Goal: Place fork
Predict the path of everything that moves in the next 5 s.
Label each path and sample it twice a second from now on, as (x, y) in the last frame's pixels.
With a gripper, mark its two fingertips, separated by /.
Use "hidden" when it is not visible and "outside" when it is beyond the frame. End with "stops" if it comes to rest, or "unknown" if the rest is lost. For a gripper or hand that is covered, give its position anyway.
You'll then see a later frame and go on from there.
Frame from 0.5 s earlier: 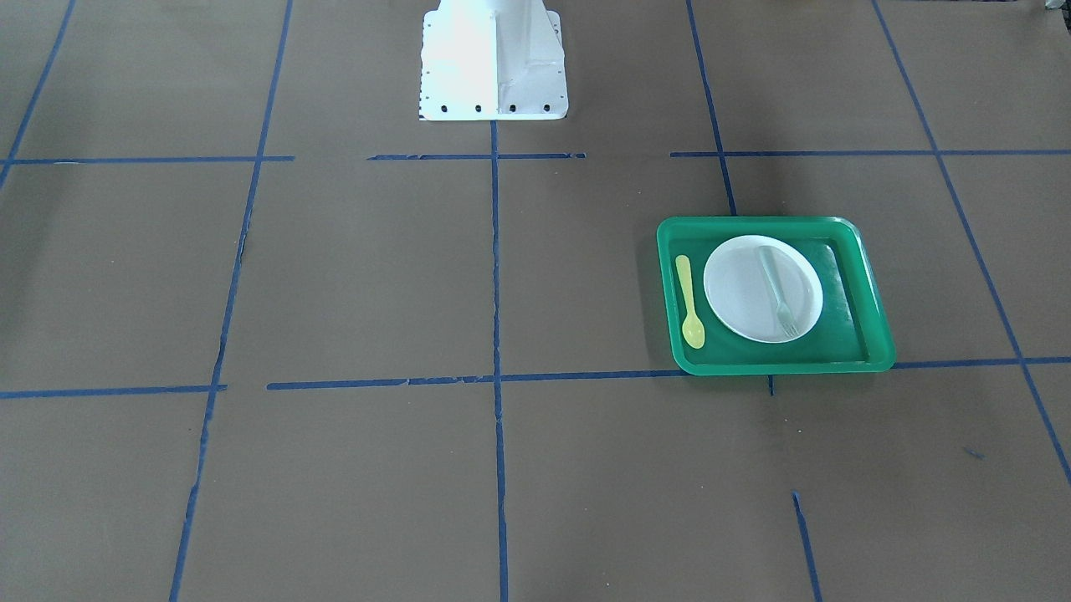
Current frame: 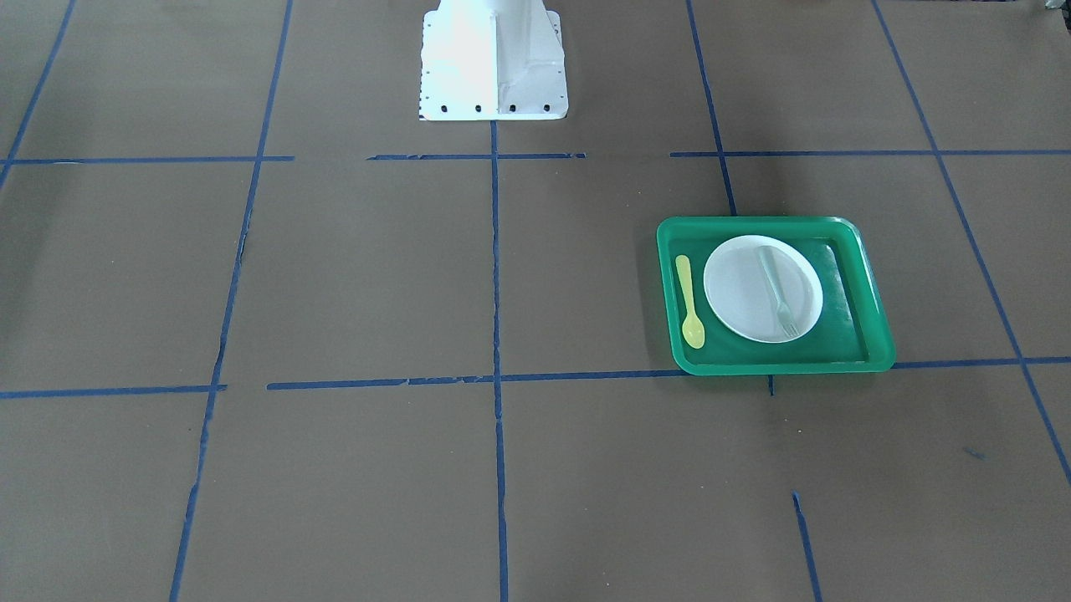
robot's left gripper: outside outside/(1063, 215) (997, 260)/(933, 251) (868, 277)/(811, 271) (810, 283)/(762, 279) (787, 282)/(759, 281) (786, 282)/(758, 282) (785, 282)/(758, 282) (780, 283)/(762, 282) (776, 282)/(765, 281) (771, 264)/(760, 263)

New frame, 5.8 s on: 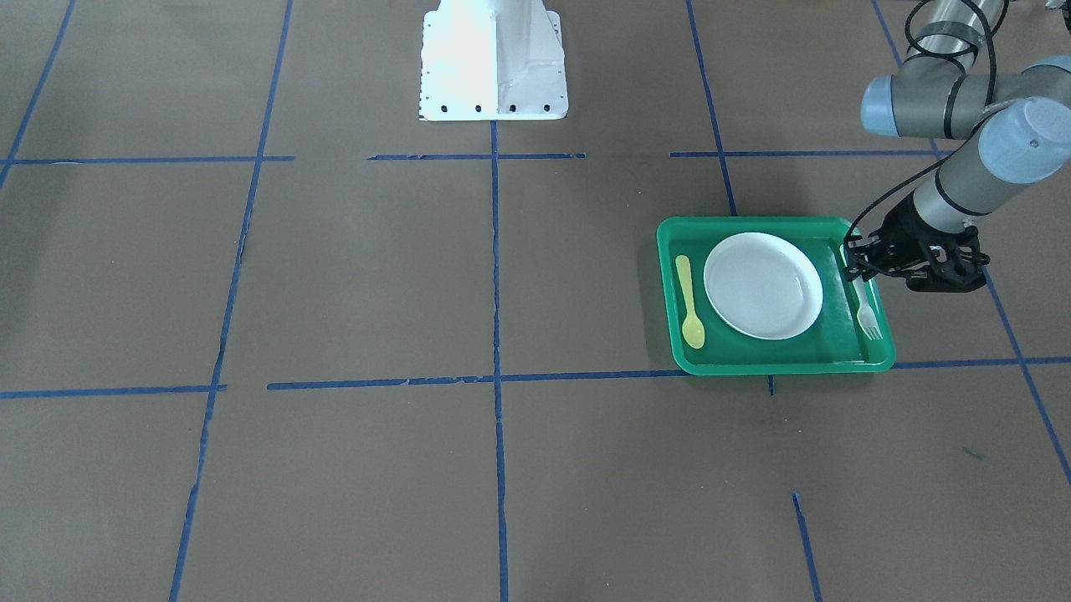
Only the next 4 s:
robot's left gripper: (856, 282)/(845, 281) (858, 289)/(846, 289) (856, 289)/(844, 289) (853, 288)/(837, 287) (894, 281)/(841, 278) outside/(1025, 260) outside stops

